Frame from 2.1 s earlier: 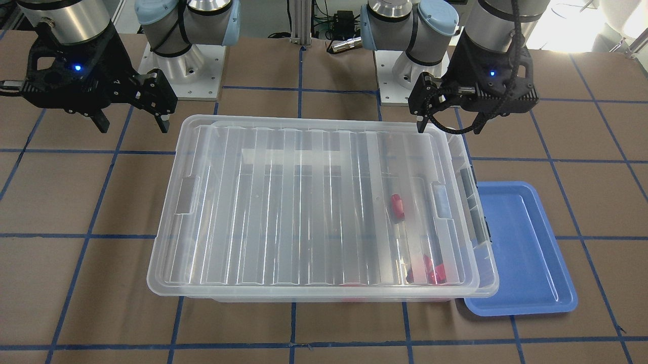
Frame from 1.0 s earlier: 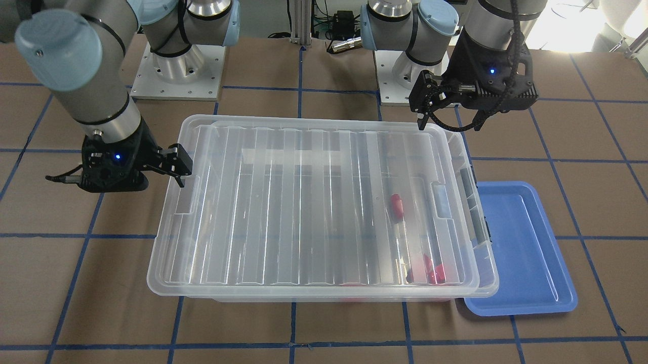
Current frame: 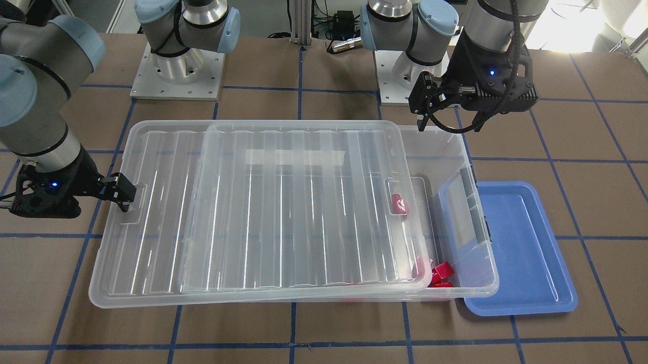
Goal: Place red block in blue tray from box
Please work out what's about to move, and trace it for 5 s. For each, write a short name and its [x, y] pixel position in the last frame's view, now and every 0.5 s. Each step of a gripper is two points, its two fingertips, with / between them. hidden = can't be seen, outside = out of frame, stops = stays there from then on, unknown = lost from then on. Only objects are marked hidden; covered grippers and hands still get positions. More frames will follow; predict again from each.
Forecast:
clear plastic box lid: [266, 208] [251, 208] [236, 208] [228, 208] stops
robot's left gripper: [472, 129]/[422, 129] [472, 129]/[422, 129] [472, 129]/[422, 129] [474, 128]/[423, 128] [474, 129]/[424, 129] [471, 137]/[422, 137] [447, 177]/[405, 177] [438, 190]/[400, 192] [433, 200]/[398, 205] [426, 200]/[393, 205] [422, 204]/[391, 209]
robot's right gripper: [125, 208]/[78, 207] [101, 208]/[54, 206] [90, 207]/[43, 203] [86, 205]/[39, 202] [76, 182]/[26, 178] [93, 137]/[37, 134] [174, 134]/[119, 131] [181, 136]/[127, 133] stops

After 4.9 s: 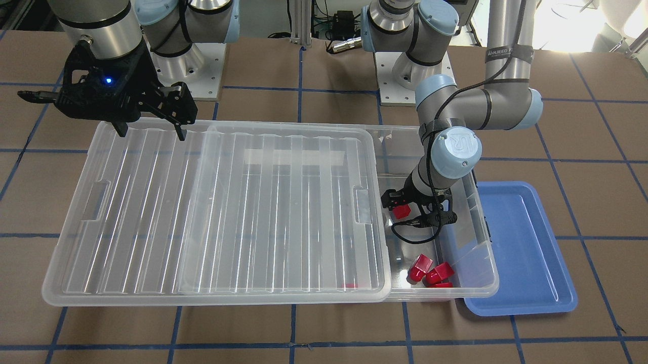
clear plastic box lid: [228, 207] [228, 207] [228, 207] [228, 207] [228, 207] [228, 207] [228, 207] [228, 207] [228, 207] [253, 210] [280, 211]
red block: [401, 209] [401, 209] [400, 209] [420, 208] [462, 205] [504, 202] [505, 211] [504, 220] [503, 230] stops
robot's left gripper: [423, 202]/[391, 207] [419, 207]/[391, 212] [408, 208]/[389, 212] [411, 210]/[399, 212] [436, 199]/[422, 201] [506, 201]/[491, 202] [531, 216]/[518, 214] [514, 227]/[502, 225] [524, 232]/[500, 230] [552, 201]/[513, 200] [562, 171]/[518, 169]
robot's right gripper: [181, 137]/[127, 133] [181, 137]/[127, 134] [181, 137]/[127, 134] [142, 145]/[86, 145] [85, 152]/[31, 151] [88, 190]/[38, 193] [82, 193]/[34, 195] [61, 188]/[12, 193] [75, 192]/[31, 197] [105, 197]/[62, 205] [134, 201]/[91, 211]

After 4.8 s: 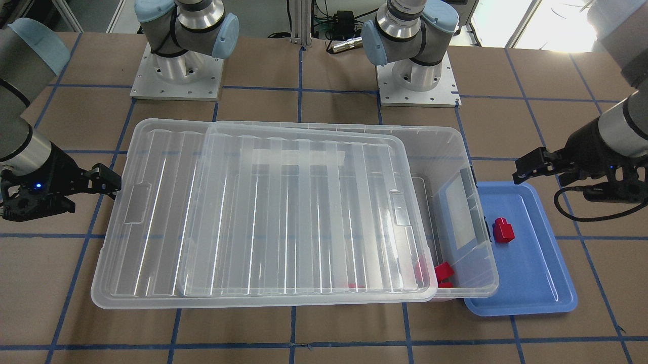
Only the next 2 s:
clear plastic box lid: [267, 211] [293, 211] [311, 211] stops
robot's left gripper: [559, 182]/[516, 180] [555, 163]/[508, 161] [532, 145]/[479, 143] [495, 135]/[443, 130] [491, 129]/[437, 122]
robot's right gripper: [118, 199]/[75, 208] [149, 202]/[105, 213] [162, 204]/[118, 214] [144, 208]/[95, 220] [145, 165]/[87, 172]

